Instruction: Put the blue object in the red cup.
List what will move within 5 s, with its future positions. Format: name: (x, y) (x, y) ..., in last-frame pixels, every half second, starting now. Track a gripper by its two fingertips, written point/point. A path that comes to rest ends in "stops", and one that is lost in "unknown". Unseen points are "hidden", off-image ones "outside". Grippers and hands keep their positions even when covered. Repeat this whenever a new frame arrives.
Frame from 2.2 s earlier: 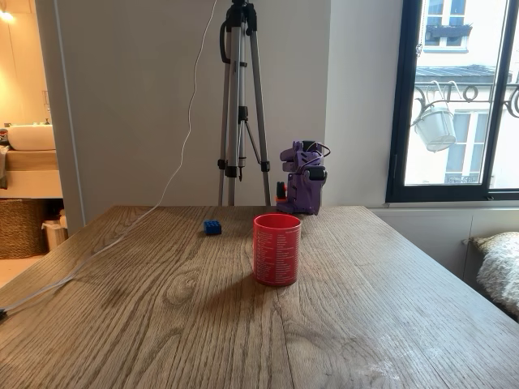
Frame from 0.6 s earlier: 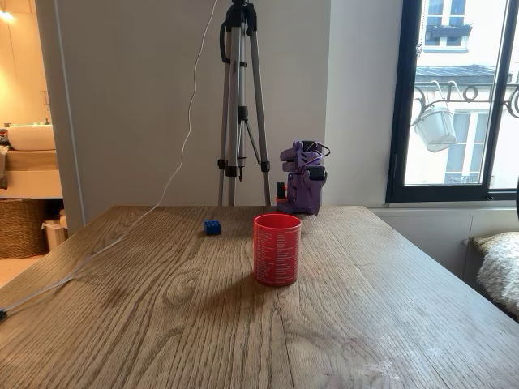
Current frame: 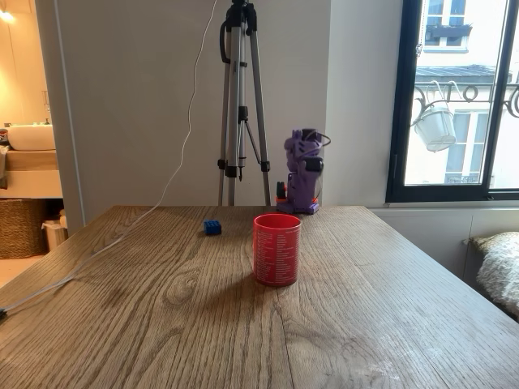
blue toy brick: (212, 228) (212, 228) (212, 228) (212, 228) (212, 228) (212, 228) (212, 228) (212, 227) (211, 225) (211, 224) (226, 204)
purple robot gripper: (301, 207)/(306, 208) (250, 204)/(255, 205) (219, 205)/(224, 206) (218, 212)/(222, 213) (208, 212)/(224, 216) (197, 212)/(226, 217) (186, 211)/(228, 219) (188, 215)/(226, 221) (194, 221)/(223, 224) (201, 227)/(220, 227) (218, 207)/(233, 208)

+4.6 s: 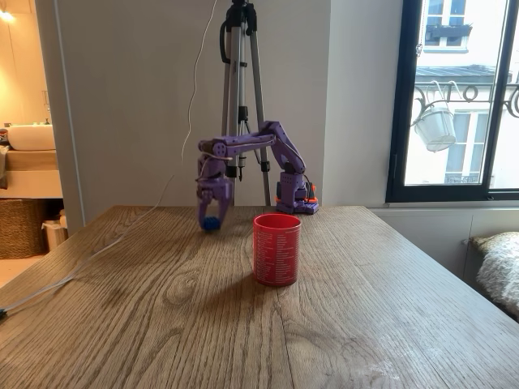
blue toy brick: (211, 224) (230, 199) (249, 175) (278, 177) (279, 185) (280, 192) (281, 199) hidden hidden hidden hidden
purple robot gripper: (202, 229)/(219, 228) (222, 202)/(237, 203) (242, 175)/(255, 179) (270, 178)/(285, 182) (272, 186)/(286, 189) (274, 193)/(288, 197) (276, 201)/(289, 204) (270, 190)/(281, 192) (265, 178)/(273, 180) (265, 172)/(269, 174) (282, 188)/(287, 189)

